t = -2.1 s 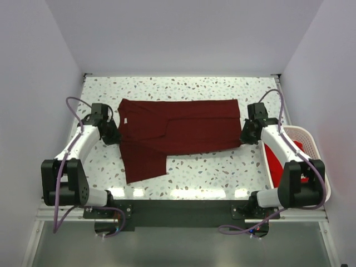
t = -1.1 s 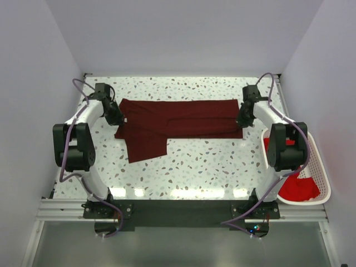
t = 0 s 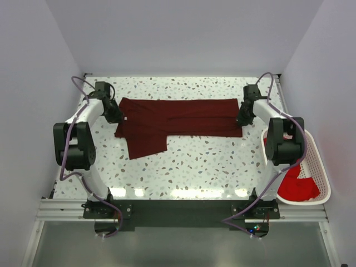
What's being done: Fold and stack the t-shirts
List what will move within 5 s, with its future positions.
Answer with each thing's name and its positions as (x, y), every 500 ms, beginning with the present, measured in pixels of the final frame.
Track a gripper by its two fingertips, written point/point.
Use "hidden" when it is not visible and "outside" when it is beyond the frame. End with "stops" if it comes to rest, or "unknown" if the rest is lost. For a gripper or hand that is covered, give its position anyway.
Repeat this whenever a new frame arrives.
dark red t-shirt: (174, 122) (175, 121) (175, 121) (175, 121) (176, 120) (180, 118) stops
robot's left gripper: (122, 122)/(122, 122) (120, 125)/(124, 123) (114, 124)/(130, 118) (133, 153)/(143, 151) (138, 152)/(138, 152) (145, 112)/(145, 112) (144, 98)/(144, 98) (141, 99)/(141, 99) (143, 99)/(143, 99) (143, 99)/(143, 99) (141, 102)/(146, 101)
robot's right gripper: (240, 125)/(240, 125) (240, 124)/(241, 125) (236, 118)/(249, 123) (210, 144)/(225, 145) (208, 150)/(222, 150) (206, 151)/(220, 150) (205, 152)/(219, 151) (202, 132)/(212, 132) (206, 123)/(211, 123) (223, 113)/(231, 114) (187, 116)/(196, 116)

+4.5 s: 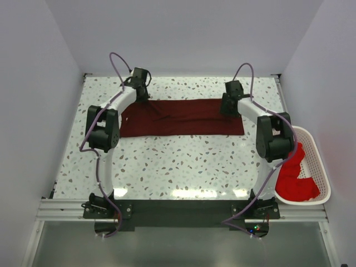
robot's left gripper: (143, 99)/(143, 99) (140, 102)/(146, 101) (129, 100)/(136, 95) (135, 101)/(140, 98) (136, 104)/(141, 100) (136, 105)/(141, 102) (137, 105)/(142, 101) (139, 109)/(143, 104) (140, 103)/(143, 98) (139, 103)/(142, 98) (140, 100)/(141, 98)
robot's right gripper: (223, 113)/(232, 115) (184, 116)/(193, 116) (161, 121)/(168, 123) (154, 116)/(159, 120) (155, 115)/(159, 119) (155, 115)/(158, 118) stops

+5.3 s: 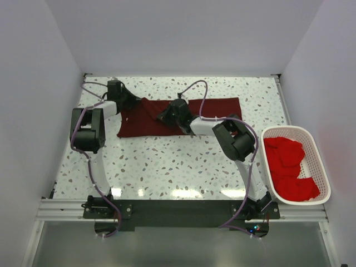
dark red t-shirt: (180, 117) (180, 117) (180, 117) (180, 117) (180, 117) (181, 117) (181, 117) (180, 117) (177, 127) (169, 155) (169, 154)
robot's left gripper: (140, 99)/(140, 99) (137, 100)/(137, 100) (133, 106)/(133, 106) (130, 110)/(134, 108) (135, 106)/(137, 104) (137, 110)/(139, 109) (132, 108)/(138, 105) (129, 129)/(135, 126) (124, 122)/(130, 119) (124, 112)/(133, 110) (91, 109)/(111, 100)
robot's right gripper: (158, 116)/(158, 116) (161, 117)/(161, 117) (161, 120)/(161, 120) (163, 124)/(167, 124) (158, 111)/(162, 112) (170, 111)/(173, 112) (179, 108)/(187, 109) (200, 119)/(210, 117) (198, 143)/(208, 141) (166, 176)/(175, 169) (152, 131)/(158, 128)

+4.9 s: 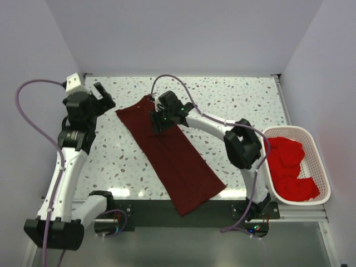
dark red t-shirt: (169, 155) (169, 147) (179, 136) (186, 129) (186, 129) (186, 129) (186, 129) (186, 131) (183, 140) (182, 127) (181, 124)
robot's left gripper: (91, 105)/(110, 96) (101, 136)/(119, 128) (110, 137)/(128, 131) (136, 148)/(151, 147) (151, 167)/(162, 167) (157, 172)/(167, 172) (161, 173)/(168, 173) (167, 178)/(167, 178) (159, 191)/(159, 191) (160, 139)/(160, 139) (160, 128)/(160, 128)
robot's right gripper: (153, 131)/(159, 128) (148, 119)/(155, 117) (176, 96)/(183, 98) (188, 104)/(198, 104) (212, 166)/(220, 166) (208, 174)/(214, 174) (207, 174)/(211, 174) (210, 178)/(210, 178) (215, 183)/(215, 183) (208, 143)/(208, 143) (205, 130)/(205, 130)

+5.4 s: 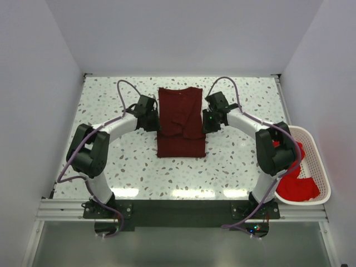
dark red t-shirt: (181, 123) (181, 123) (182, 123) (180, 125) (178, 129) stops
robot's left gripper: (157, 129)/(161, 129) (168, 134)/(171, 134) (170, 152)/(172, 152) (167, 155)/(170, 155) (164, 159)/(166, 159) (161, 155)/(164, 154) (155, 157)/(159, 155) (157, 132)/(159, 131) (154, 131)/(159, 129) (162, 162)/(166, 161) (147, 161)/(158, 157)
robot's right gripper: (203, 132)/(205, 132) (195, 133)/(199, 132) (191, 141)/(191, 141) (184, 123)/(186, 123) (177, 137)/(180, 136) (187, 151)/(191, 151) (192, 150)/(195, 151) (193, 129)/(196, 131) (196, 129)/(199, 131) (198, 157)/(201, 159) (203, 151)/(211, 151)

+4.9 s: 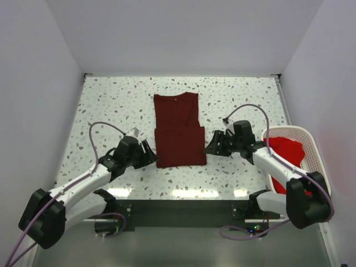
dark red t-shirt: (179, 130) (179, 130) (179, 130) (179, 130) (177, 134) (176, 164) (177, 156) (174, 153) (174, 152) stops
robot's left gripper: (148, 162)/(158, 158) (152, 163)/(161, 162) (155, 164)/(161, 164) (160, 164)/(160, 164) (160, 166)/(161, 166) (159, 211)/(159, 211) (156, 163)/(156, 163) (151, 144)/(152, 144) (153, 138)/(153, 138) (148, 129)/(158, 128) (158, 132)/(159, 132)
robot's right gripper: (203, 152)/(210, 153) (203, 161)/(213, 160) (201, 164)/(211, 163) (200, 165)/(208, 163) (202, 164)/(202, 164) (209, 199)/(209, 199) (202, 158)/(202, 158) (196, 137)/(196, 137) (193, 133)/(193, 133) (189, 123)/(197, 122) (177, 128)/(182, 129)

